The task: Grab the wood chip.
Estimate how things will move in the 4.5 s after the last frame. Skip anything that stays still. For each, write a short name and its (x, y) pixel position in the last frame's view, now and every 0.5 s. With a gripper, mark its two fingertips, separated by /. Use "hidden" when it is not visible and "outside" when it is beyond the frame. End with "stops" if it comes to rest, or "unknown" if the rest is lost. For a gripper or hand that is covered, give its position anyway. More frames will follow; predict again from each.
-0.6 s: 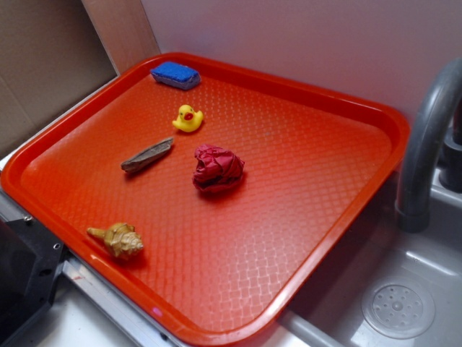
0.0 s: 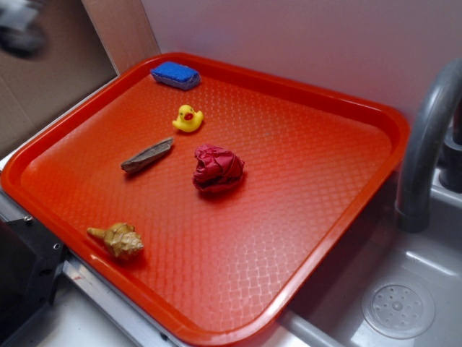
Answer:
brown wood chip: (147, 155) (141, 163) (134, 171) (127, 178) (118, 181) (118, 181) (118, 181) (122, 180) (102, 161) (72, 68)
robot's right gripper: outside/(25, 35) (131, 86)/(168, 93) (143, 122)/(174, 140) (126, 132)/(156, 153) (90, 73)/(125, 81) (65, 75)/(106, 74) (103, 158)/(149, 155) (121, 187)/(158, 191) (108, 164)/(134, 167) (78, 35)/(98, 36)

